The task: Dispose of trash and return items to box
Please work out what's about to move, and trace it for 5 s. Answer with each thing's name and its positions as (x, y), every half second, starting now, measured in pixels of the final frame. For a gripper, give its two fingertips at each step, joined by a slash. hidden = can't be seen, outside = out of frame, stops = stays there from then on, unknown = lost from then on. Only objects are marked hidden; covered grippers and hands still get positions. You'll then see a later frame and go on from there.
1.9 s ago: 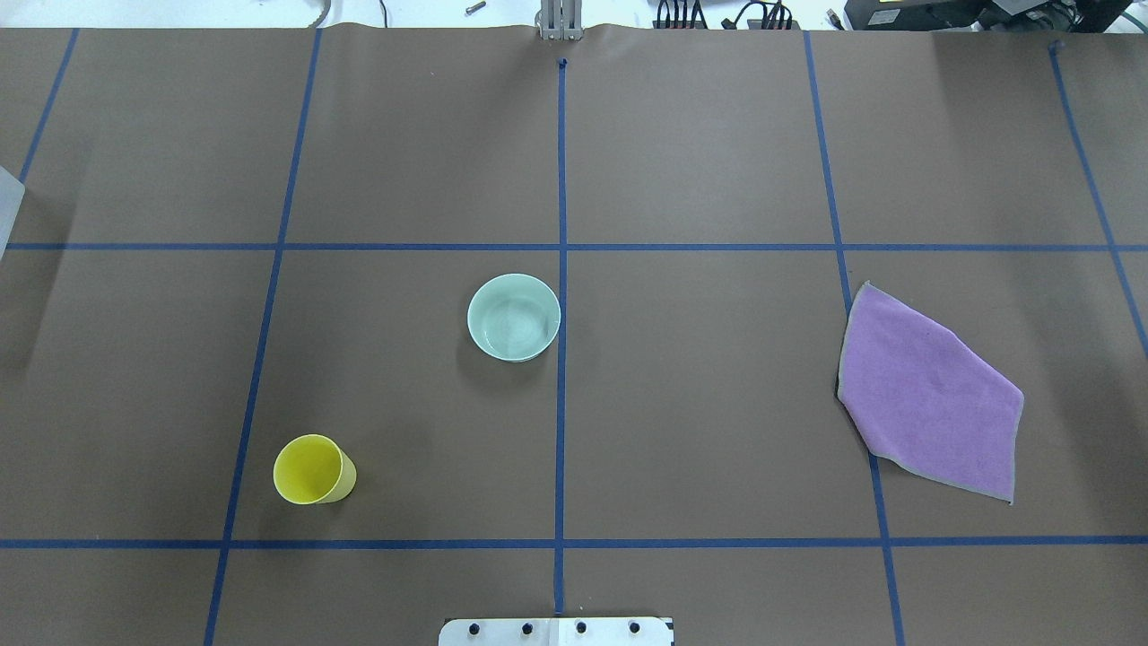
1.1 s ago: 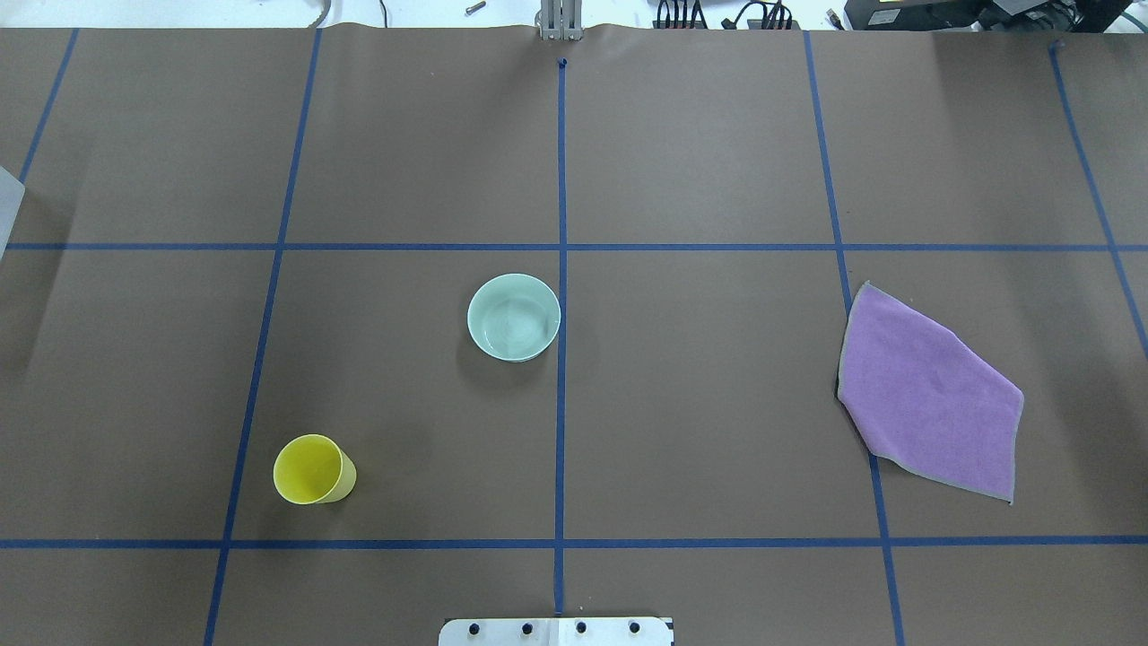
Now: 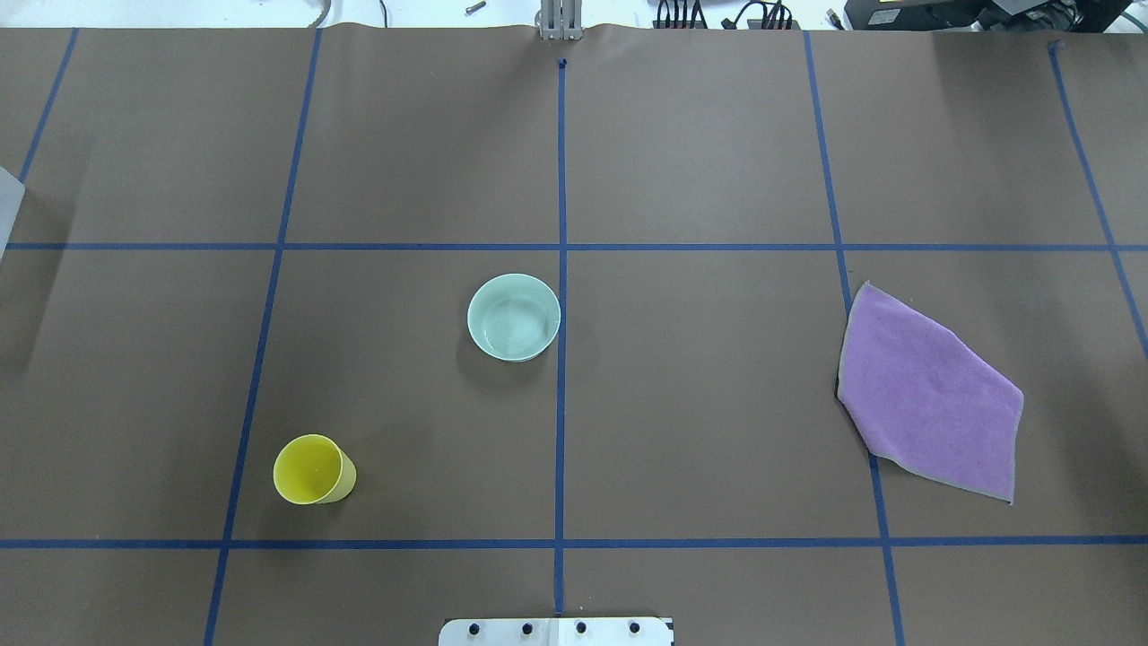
purple cloth: (927, 395) (927, 395) (927, 395) (927, 395) (935, 388) (963, 350) hidden hidden hidden hidden hidden
robot's right gripper: outside (1038, 277)/(1095, 259) (944, 335)/(983, 309) (920, 357)/(949, 333) (927, 352)/(929, 351) (983, 312)/(985, 312) outside outside outside outside outside

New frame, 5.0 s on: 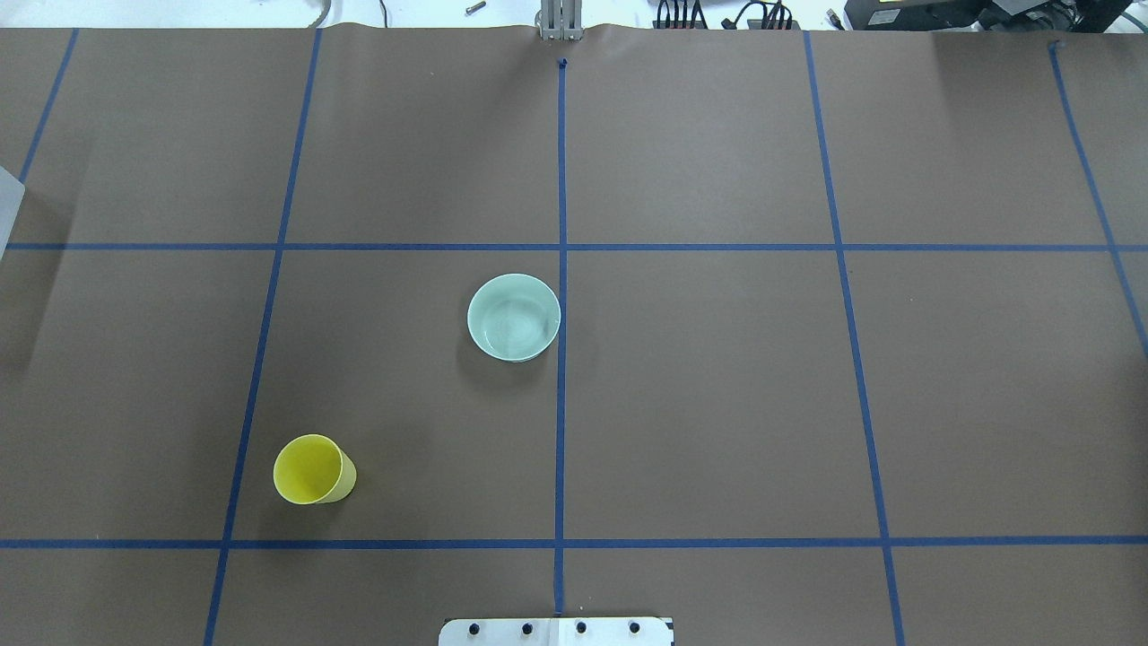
pale green bowl: (513, 318) (513, 318) (513, 318) (513, 318) (513, 318) (513, 318) (513, 318) (477, 289) (380, 248) (142, 194) (0, 169)
robot's left gripper: outside (46, 238)/(125, 234) (286, 360)/(367, 351) (373, 386)/(447, 377) (422, 375)/(488, 362) (434, 361)/(494, 349) (447, 344)/(496, 332) (477, 326)/(480, 325) (341, 253)/(343, 253) (73, 179)/(74, 180) outside

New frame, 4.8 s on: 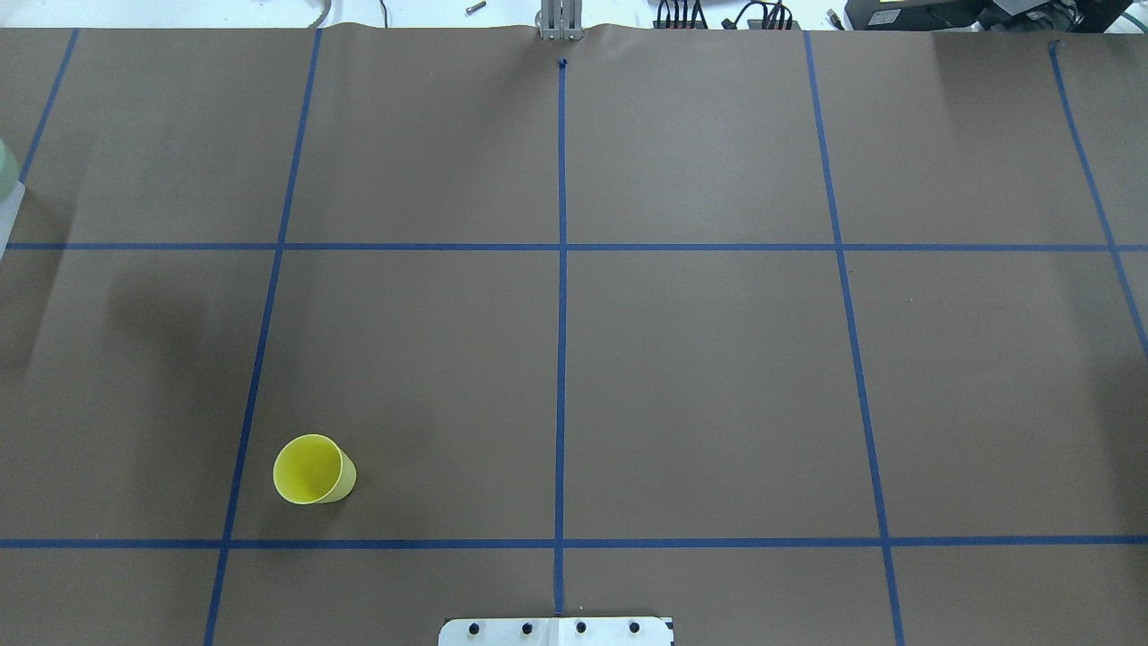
robot's left gripper: outside outside outside outside outside/(50, 232) (179, 364)/(247, 364) (236, 422)/(305, 424) (251, 449)/(316, 454) (271, 462)/(321, 467) (302, 468)/(304, 468) (219, 416)/(221, 416)

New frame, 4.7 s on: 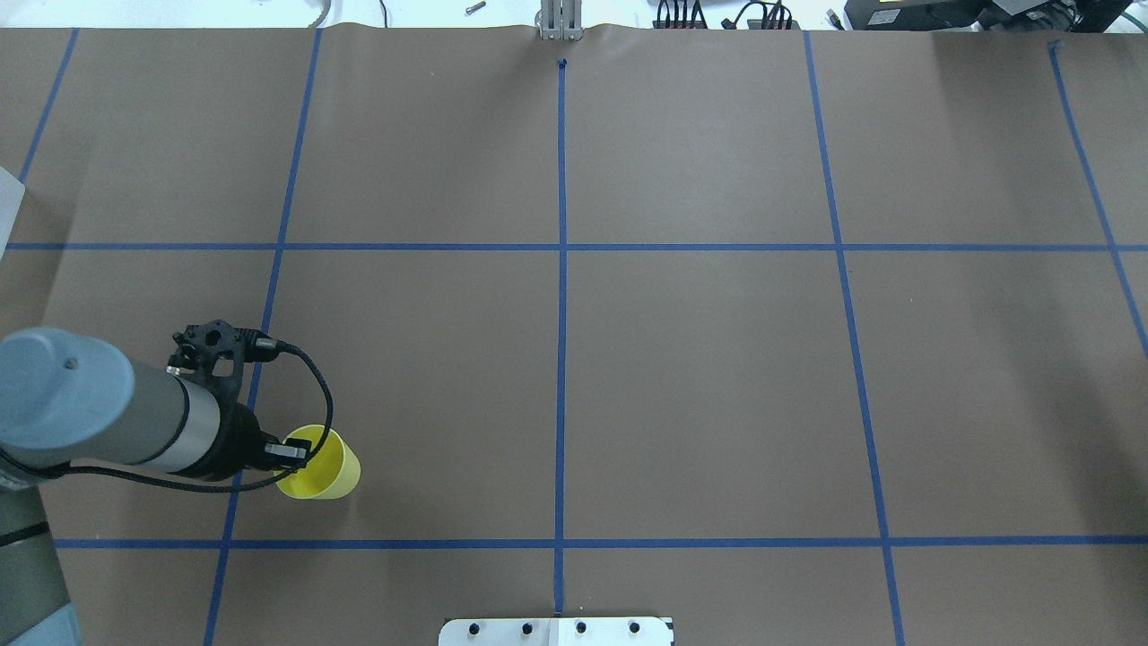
robot's left gripper: (292, 462)/(294, 462) (130, 371)/(132, 371) outside outside outside outside outside outside outside outside outside

